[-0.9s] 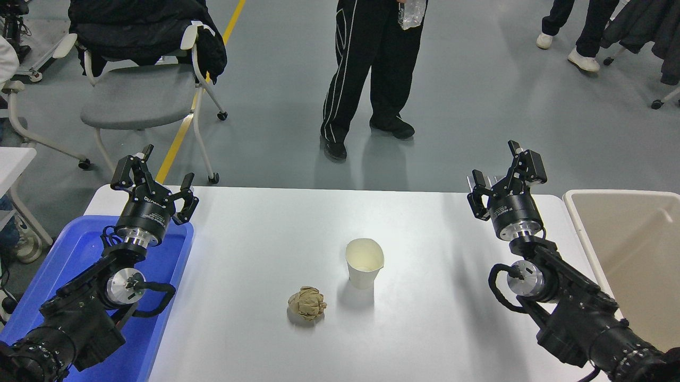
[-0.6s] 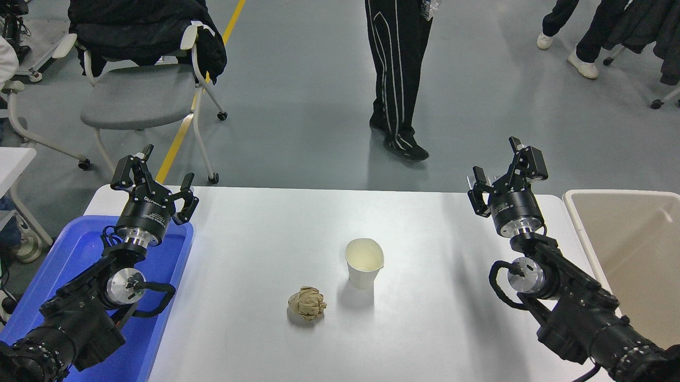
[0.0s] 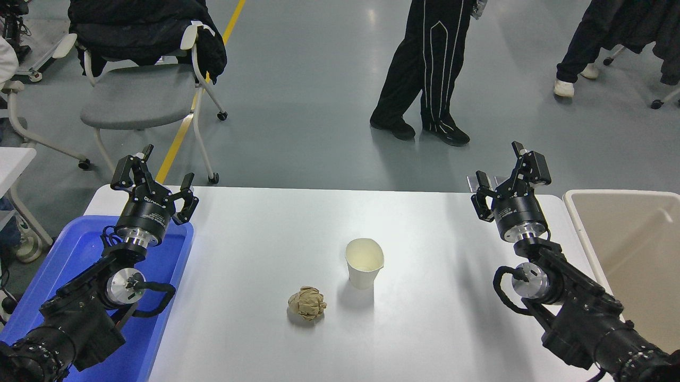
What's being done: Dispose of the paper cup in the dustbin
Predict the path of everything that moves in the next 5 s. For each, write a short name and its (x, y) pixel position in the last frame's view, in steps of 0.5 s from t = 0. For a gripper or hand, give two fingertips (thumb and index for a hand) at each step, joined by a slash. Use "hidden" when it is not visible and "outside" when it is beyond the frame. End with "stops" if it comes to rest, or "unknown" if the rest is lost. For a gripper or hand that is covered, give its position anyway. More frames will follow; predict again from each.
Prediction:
white paper cup: (364, 262) (364, 262) (364, 262) (364, 262) (364, 262) (364, 262) (364, 262) (367, 263) (375, 263) (375, 255) (351, 226)
clear plastic bottle: (478, 4) (521, 6) (533, 10) (549, 7) (532, 4) (502, 4) (475, 11) (445, 22) (405, 29) (354, 20) (303, 19)
human hand on the right: outside outside outside outside outside outside (479, 1)/(481, 6) (456, 3)/(459, 9) (413, 6)/(416, 13) (360, 2)/(362, 8) (297, 3)/(302, 10)
robot's right gripper: (516, 140)/(482, 166) (525, 139)/(492, 166) (502, 110)/(488, 144) (430, 138)/(455, 159) (387, 187)/(423, 192) (366, 228)/(403, 227) (370, 250)/(406, 249) (376, 259)/(406, 260) (392, 261)/(392, 261) (390, 258)/(390, 258) (362, 226)/(362, 226)

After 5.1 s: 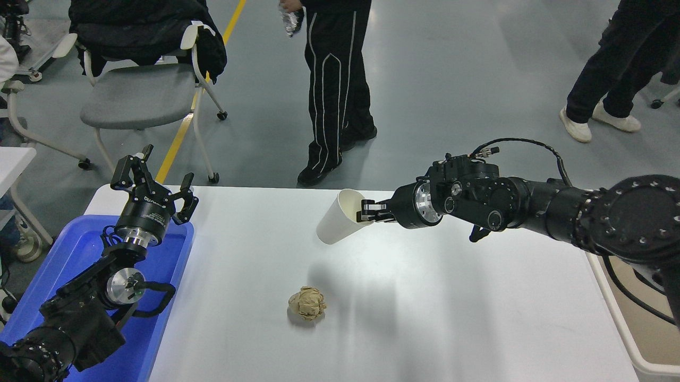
white paper cup: (343, 218) (362, 149) (515, 83) (655, 124) hidden hidden hidden hidden hidden hidden hidden
clear plastic bottle: (291, 19) (255, 27) (224, 38) (236, 35) (242, 39) (241, 41) (241, 40) (240, 40) (243, 37) (242, 34) (241, 30)
human hand on the left: outside outside (218, 7)/(215, 16) (228, 6)/(226, 14) (231, 10)/(230, 18) (234, 12)/(232, 19) (233, 12)/(232, 19) (232, 11)/(231, 18) (234, 13)/(232, 20) (232, 11)/(229, 20) (230, 10)/(226, 20)
human hand on the right: (282, 4)/(287, 11) (242, 5)/(247, 14) (223, 9)/(226, 17) (233, 6)/(237, 13) stops
robot's right gripper: (355, 217)/(355, 217) (381, 145)/(381, 145) (513, 89)/(513, 89) outside outside outside (676, 288)/outside (669, 240)/outside (674, 111)/outside outside/(644, 6) outside

